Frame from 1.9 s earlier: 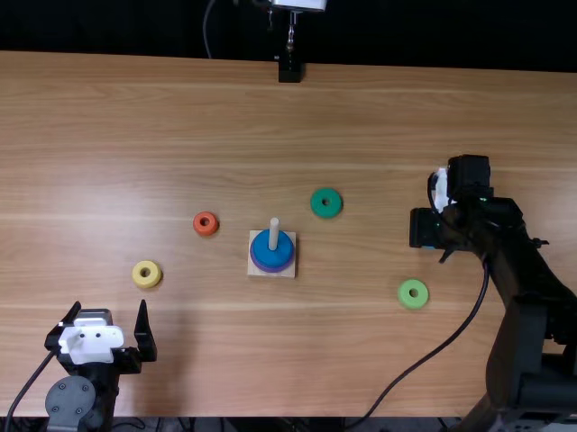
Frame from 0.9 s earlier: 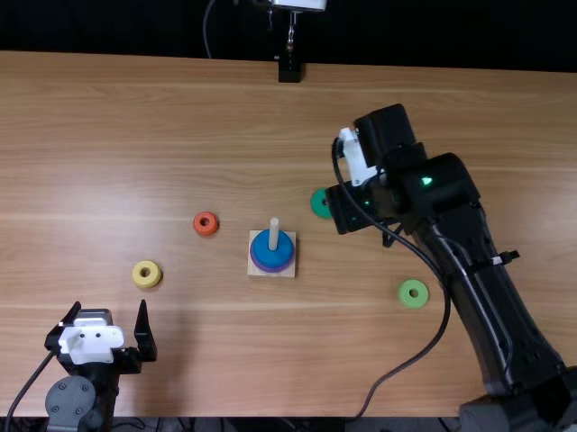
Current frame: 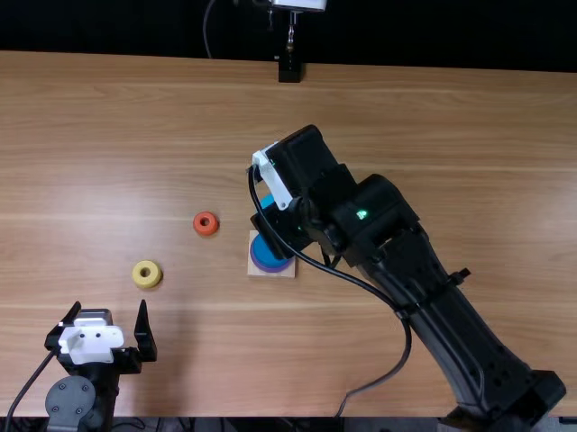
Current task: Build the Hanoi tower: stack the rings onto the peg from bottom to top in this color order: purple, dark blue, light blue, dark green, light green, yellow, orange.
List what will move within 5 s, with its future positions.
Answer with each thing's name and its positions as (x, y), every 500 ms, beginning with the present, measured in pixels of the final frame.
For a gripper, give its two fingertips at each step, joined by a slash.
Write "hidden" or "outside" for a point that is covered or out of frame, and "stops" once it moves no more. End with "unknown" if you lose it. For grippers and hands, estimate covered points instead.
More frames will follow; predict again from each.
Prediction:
light blue ring: (275, 209) (272, 212) (271, 215) hidden hidden (272, 246) stops
robot's right gripper: (256, 227)/(290, 200) (254, 228)/(287, 202) (253, 229)/(286, 203) (251, 232)/(284, 207) (258, 247)/(297, 216) (239, 222)/(286, 187) (239, 172)/(293, 147) (278, 167)/(330, 152) (294, 176)/(346, 164) (294, 186)/(344, 174) (304, 194)/(353, 183)

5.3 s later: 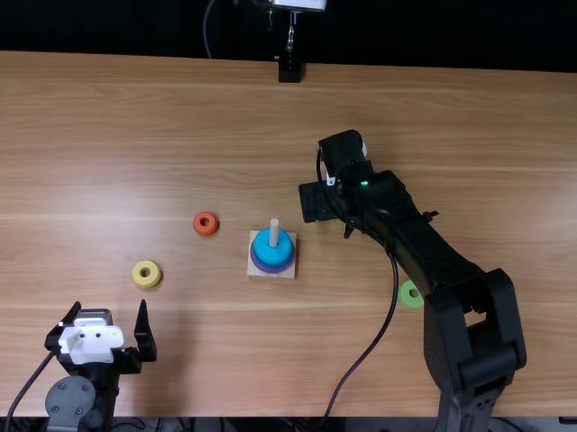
robot's right gripper: (304, 195)/(353, 184) (305, 206)/(352, 196) (302, 194)/(350, 184) (301, 197)/(349, 187) (310, 196)/(340, 189) (308, 214)/(339, 205) (292, 197)/(326, 183) (270, 208)/(303, 190) (254, 223)/(286, 202) (252, 225)/(284, 203) (247, 229)/(279, 207)

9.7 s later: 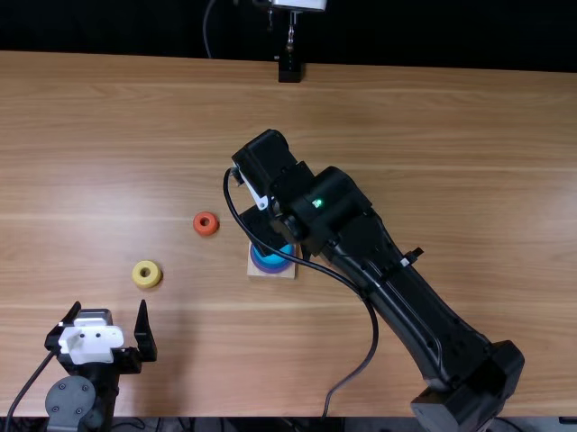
robot's right gripper: (248, 228)/(279, 205) (247, 229)/(280, 204) (244, 228)/(288, 195) (227, 173)/(280, 142) (327, 135)/(390, 119) (380, 222)/(437, 214) (384, 276)/(438, 267) (377, 280)/(428, 272) (376, 284)/(426, 277) (377, 291)/(428, 284) (376, 294)/(426, 287)

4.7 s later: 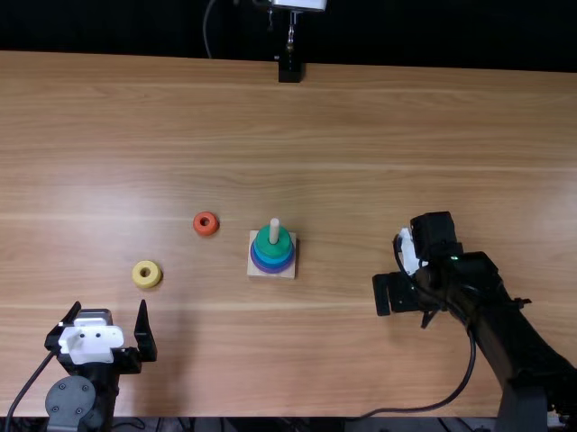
robot's right gripper: (376, 294)/(426, 287) (378, 294)/(425, 287) (388, 293)/(415, 289) (387, 275)/(415, 271) (368, 261)/(398, 251) (323, 230)/(353, 214) (287, 229)/(315, 210) (261, 225)/(288, 205) (254, 226)/(281, 205) (259, 233)/(286, 213) (259, 232)/(285, 212)

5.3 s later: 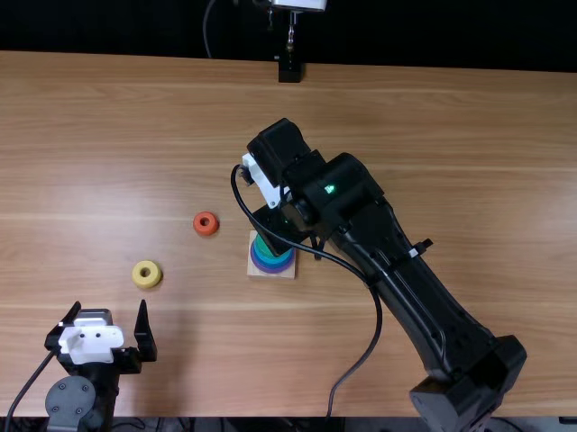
robot's right gripper: (258, 232)/(285, 212) (254, 228)/(281, 208) (252, 230)/(287, 204) (231, 207)/(275, 175) (300, 146)/(356, 124) (407, 179)/(470, 174) (430, 249)/(497, 246) (426, 281)/(488, 283) (425, 290)/(485, 291) (421, 299)/(481, 300) (421, 299)/(481, 300)

